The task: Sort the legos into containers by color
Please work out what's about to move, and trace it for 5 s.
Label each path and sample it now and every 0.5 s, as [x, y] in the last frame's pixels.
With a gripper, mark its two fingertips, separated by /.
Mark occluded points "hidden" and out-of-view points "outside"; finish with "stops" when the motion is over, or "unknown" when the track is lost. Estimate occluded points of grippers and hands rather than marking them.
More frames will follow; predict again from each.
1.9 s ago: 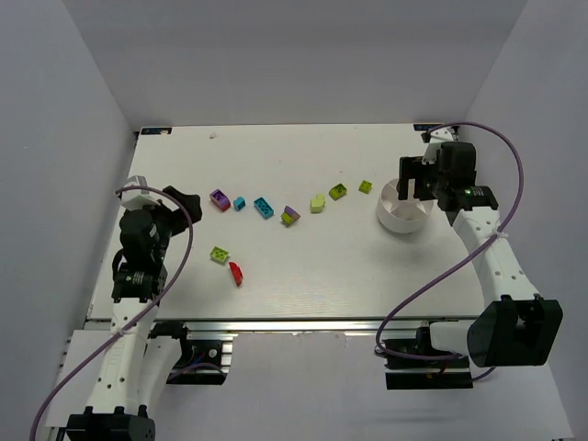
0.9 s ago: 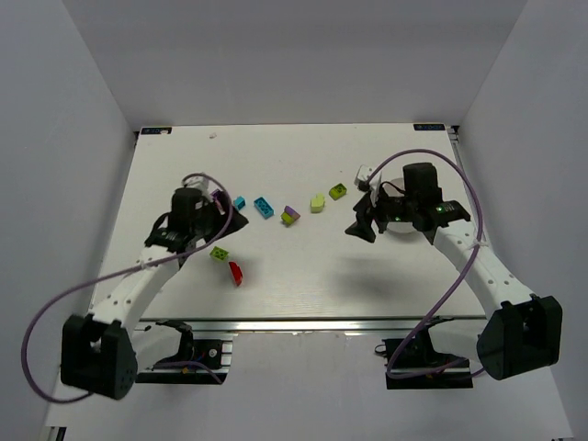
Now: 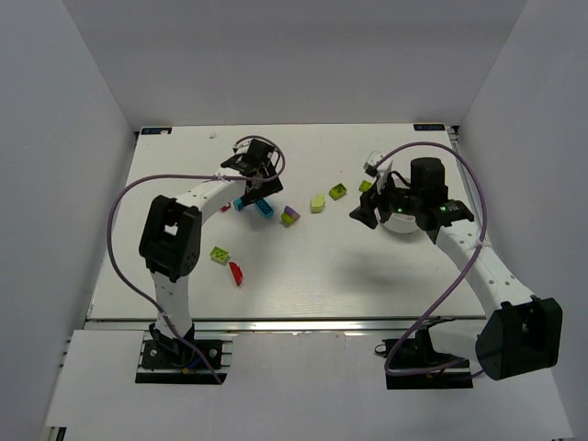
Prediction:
long teal brick: [264, 208] [264, 208] [264, 208] [314, 200] [366, 192] [391, 180] [394, 181] [394, 187] [391, 196] [388, 201] [388, 201]
robot's left gripper: [253, 200]/[274, 191] [250, 208]/[269, 200] [256, 205]/[265, 202] [292, 174]/[301, 172] [374, 180]/[381, 182] [393, 170]/[399, 173] [396, 174]/[401, 178] [395, 178]/[401, 182] [394, 182]/[400, 185] [390, 178]/[401, 183] [335, 158]/[335, 158]
robot's right gripper: [349, 213]/[360, 198] [352, 211]/[363, 196] [354, 210]/[366, 195] [386, 184]/[386, 184] [402, 169]/[402, 169] [406, 164]/[406, 164] [408, 163]/[408, 163] [407, 163]/[407, 163] [407, 163]/[407, 163] [406, 163]/[406, 163] [380, 189]/[396, 168]

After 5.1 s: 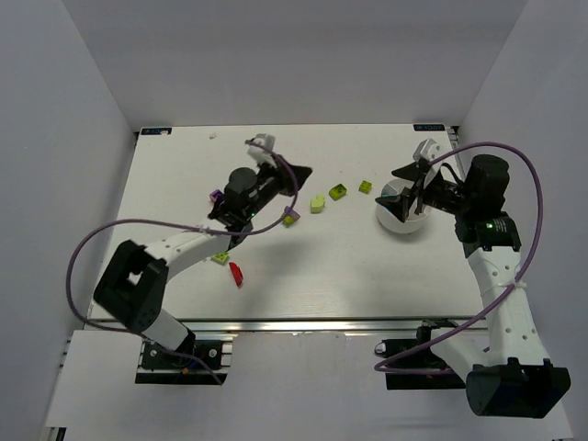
small teal brick: hidden [239, 203] [239, 203] [239, 203] [239, 204] [242, 203] [245, 201] hidden [390, 198] stops
robot's left gripper: [311, 168]/[312, 168] [240, 201]/[265, 197] [204, 228]/[222, 219] [226, 208]/[244, 201] [236, 200]/[255, 191] [229, 205]/[249, 195] [233, 209]/[246, 202] [282, 190]/[291, 186] [376, 185]/[383, 185] [387, 192]/[394, 193] [388, 186]/[399, 187]
robot's right gripper: [375, 196]/[391, 172] [336, 229]/[342, 205] [329, 221]/[336, 205] [330, 219]/[337, 203] [341, 205]/[350, 190] [344, 202]/[353, 187] [346, 200]/[356, 186] [365, 181]/[366, 180] [409, 157]/[409, 157] stops

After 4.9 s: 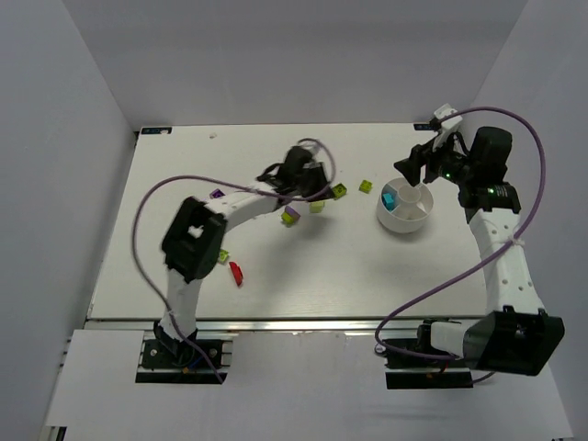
small lime green brick: [365, 186] [365, 186] [365, 186] hidden hidden hidden [390, 170] hidden [396, 186] stops
robot's left gripper: [330, 194]/[335, 193] [247, 197]/[268, 190] [230, 210]/[252, 200] [230, 212]/[252, 203] [234, 213]/[255, 204] [239, 214]/[260, 205] [242, 213]/[262, 205] [245, 215]/[265, 207] [258, 213]/[277, 207] [311, 184]/[321, 186] [336, 182]/[350, 193]
robot's right gripper: [394, 163]/[411, 151] [348, 175]/[363, 158] [359, 189]/[369, 172] [363, 196]/[369, 185] [356, 185]/[360, 178] [386, 167]/[395, 164] [391, 174]/[400, 172] [394, 179]/[404, 177] [393, 182]/[410, 178] [412, 162]/[412, 162] [410, 172]/[419, 165]

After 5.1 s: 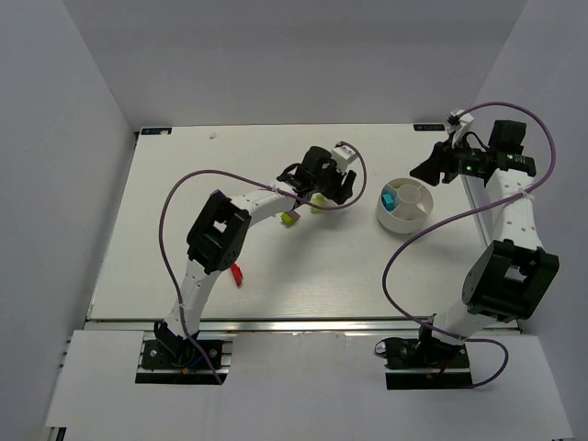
hollow lime green brick: hidden hidden hidden [367, 167] [391, 163] [400, 167] [405, 177] [412, 185] [411, 185] hidden [411, 185]
robot's left gripper: [336, 182]/[350, 193] [330, 187]/[342, 196] [335, 186]/[343, 191] [363, 168]/[371, 172] [387, 160]/[393, 163] [396, 169]/[402, 171] [400, 177]/[406, 180] [397, 178]/[409, 182] [390, 168]/[401, 171] [282, 141]/[295, 138] [213, 229]/[233, 217]
robot's right gripper: [410, 172]/[420, 165] [409, 170]/[419, 163] [412, 169]/[421, 163] [413, 172]/[422, 166] [418, 171]/[428, 165] [422, 171]/[431, 165] [424, 172]/[433, 166] [424, 172]/[433, 166] [423, 175]/[432, 169] [377, 205]/[381, 188] [316, 228]/[320, 204]

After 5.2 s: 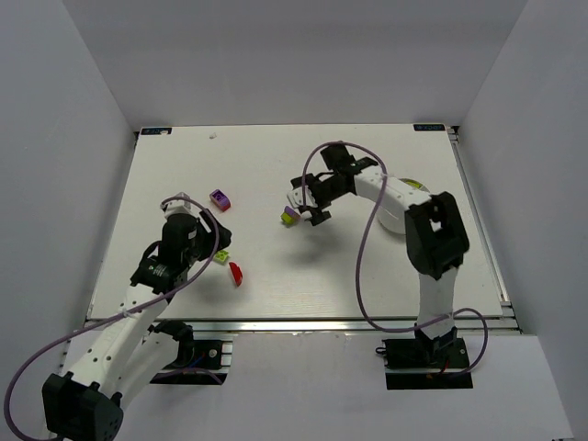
square lime green brick: [288, 219] [288, 219] [289, 218] [294, 206] [297, 199] [297, 201] [298, 200] [317, 184] [374, 174] [398, 174] [400, 177]
rounded purple brick: [292, 212] [292, 212] hidden [308, 193] [308, 194] [307, 196] [315, 196] [365, 179] [404, 166] stops
robot's left gripper: [208, 242]/[228, 232] [206, 244]/[226, 234] [213, 239]/[233, 231] [249, 216]/[263, 210] [276, 200]/[281, 191] [295, 204]/[297, 197] [299, 204]/[300, 200] [311, 180]/[316, 177] [383, 177]/[389, 177] [393, 171]/[400, 172] [397, 174]/[403, 175]
robot's right gripper: [304, 220]/[292, 195] [298, 220]/[284, 202] [295, 220]/[288, 211] [296, 209]/[293, 199] [301, 206]/[300, 195] [297, 205]/[297, 193] [303, 211]/[303, 198] [365, 182]/[370, 171] [401, 170]/[410, 162] stops

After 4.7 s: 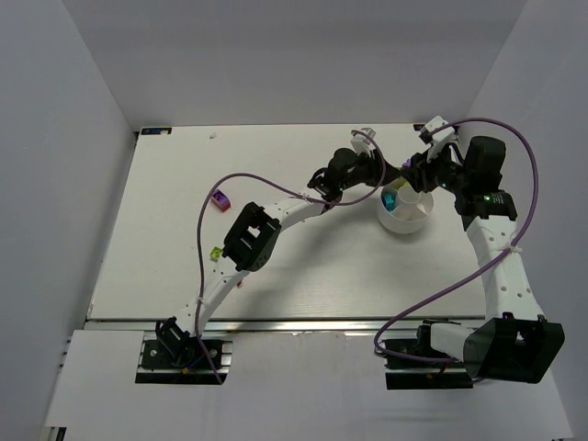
rounded purple brick: [408, 165] [407, 165] [407, 164] [413, 156] [423, 164] [425, 178] [425, 189] [425, 200] [422, 207] stops
robot's left gripper: [394, 172]/[401, 173] [397, 176]/[404, 177] [394, 176]/[405, 178] [375, 171]/[389, 171] [297, 150]/[316, 146] [233, 193]/[257, 185] [217, 221]/[240, 210] [214, 223]/[238, 211] [215, 210]/[228, 204] [202, 198]/[223, 187] [207, 202]/[225, 192]
robot's right gripper: [401, 170]/[411, 162] [400, 169]/[410, 162] [400, 169]/[410, 162] [403, 162]/[413, 156] [418, 166]/[428, 165] [426, 174]/[436, 175] [426, 189]/[435, 192] [425, 191]/[438, 196] [418, 183]/[442, 186] [400, 187]/[406, 177] [399, 186]/[405, 176]

